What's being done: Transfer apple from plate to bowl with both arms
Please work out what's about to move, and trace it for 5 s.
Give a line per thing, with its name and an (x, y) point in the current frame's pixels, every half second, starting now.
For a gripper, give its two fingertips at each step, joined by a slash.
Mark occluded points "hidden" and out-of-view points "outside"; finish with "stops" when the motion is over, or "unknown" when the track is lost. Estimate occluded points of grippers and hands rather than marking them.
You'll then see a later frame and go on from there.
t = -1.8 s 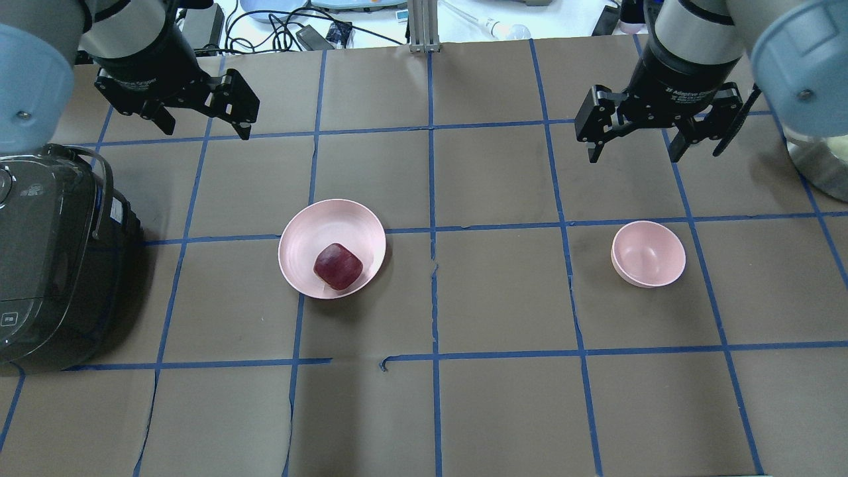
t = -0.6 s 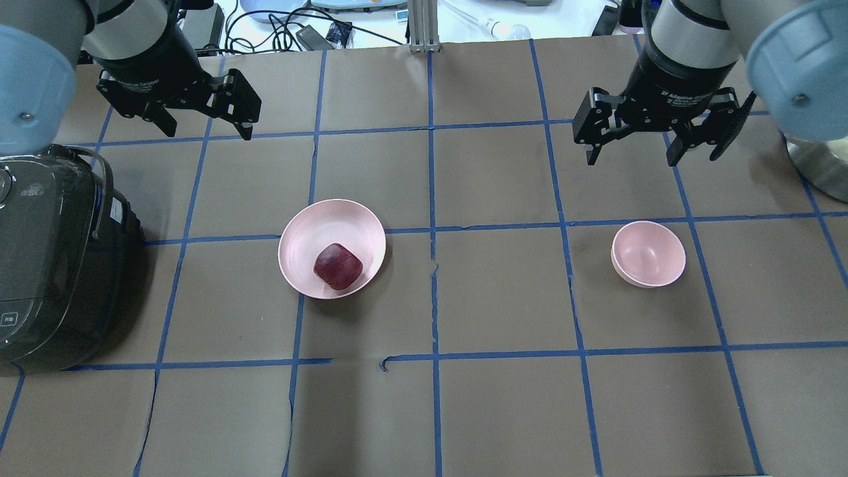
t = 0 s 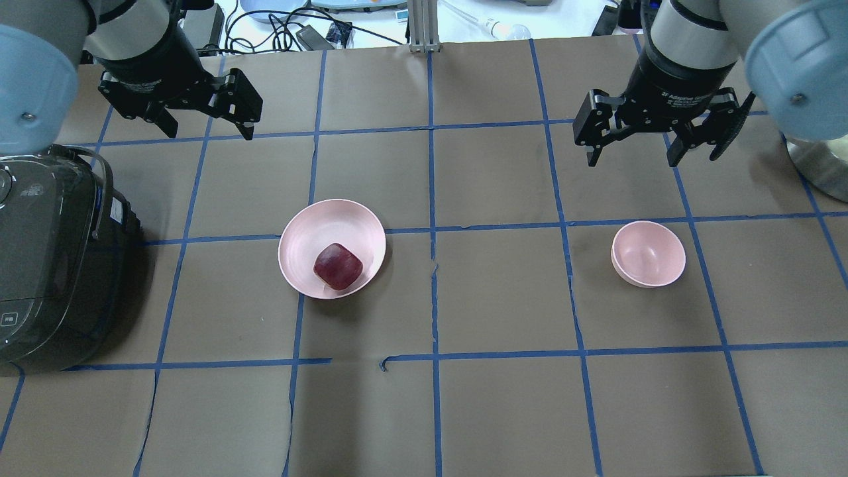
small pink bowl: (648, 253) (648, 253) (648, 253) (648, 253) (648, 253) (648, 253) (648, 253) (648, 253) (648, 253) (619, 253) (571, 254)
robot's left gripper: (178, 133)/(248, 134) (184, 133)/(253, 133) (184, 135)/(253, 134) (185, 139)/(253, 139) (188, 140)/(256, 139) (200, 152)/(266, 138) (263, 205)/(309, 170) (287, 254)/(316, 211) (300, 275)/(325, 233) (316, 268)/(341, 227) (327, 281)/(352, 241)
robot's right gripper: (593, 160)/(667, 161) (594, 162)/(668, 162) (594, 163)/(668, 163) (594, 163)/(667, 163) (594, 161)/(667, 162) (636, 155)/(707, 157) (674, 199)/(734, 203) (662, 243)/(713, 246) (653, 256)/(696, 260) (667, 264)/(677, 265) (659, 258)/(662, 258)

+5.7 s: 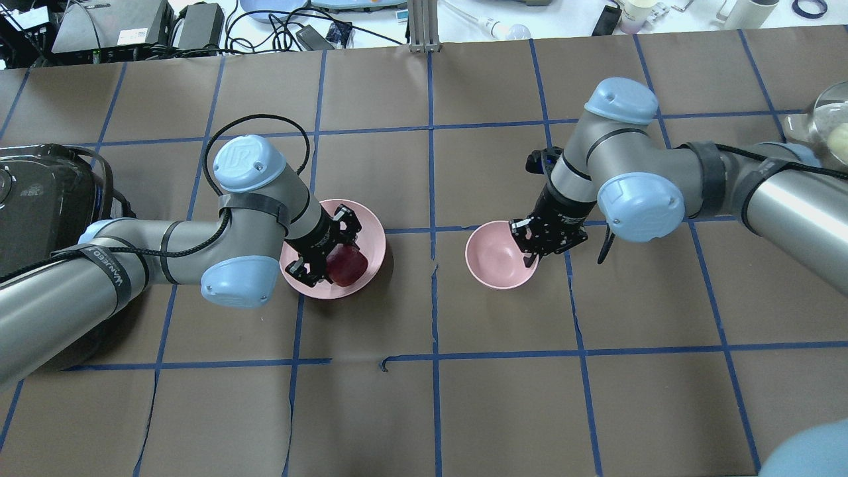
red apple: (344, 265) (329, 231) (339, 203) (396, 201) (447, 222) (476, 242) (487, 254) (493, 261) stops
small pink bowl: (501, 254) (488, 267) stops
robot's left gripper: (332, 278)/(354, 250) (314, 240)/(346, 217) (322, 205)/(361, 191) (375, 196)/(417, 188) (427, 217)/(470, 210) (457, 238)/(496, 231) (466, 252)/(505, 244) (471, 257)/(509, 250) (470, 261)/(510, 254) (463, 266)/(510, 258) (422, 239)/(473, 231)
robot's right gripper: (532, 262)/(535, 262) (512, 275)/(515, 275) (502, 257)/(533, 258) (546, 194)/(600, 195) (581, 169)/(644, 172) (586, 169)/(649, 173) (594, 168)/(660, 171) (595, 165)/(662, 168) (597, 162)/(665, 165) (588, 164)/(657, 165) (589, 161)/(658, 161)

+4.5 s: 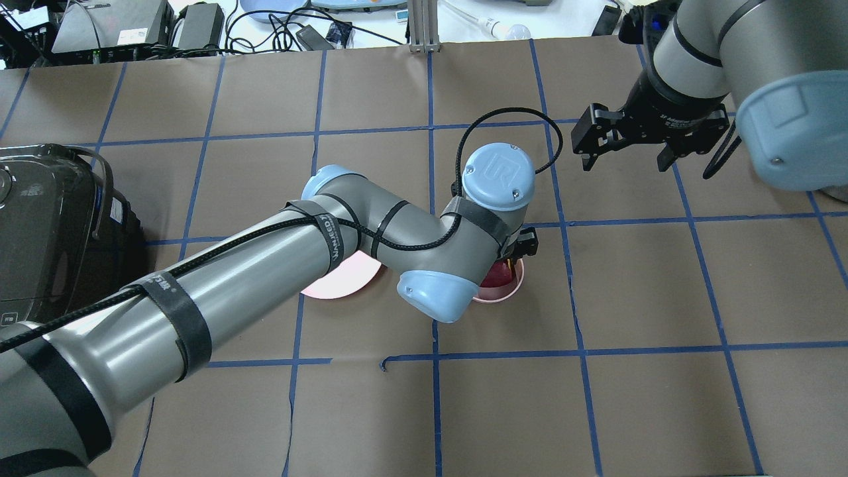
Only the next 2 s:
robot's left gripper: (464, 266)/(509, 258) (426, 241)/(477, 234) (330, 197)/(387, 191) (199, 148)/(264, 143) (171, 135)/(240, 129)

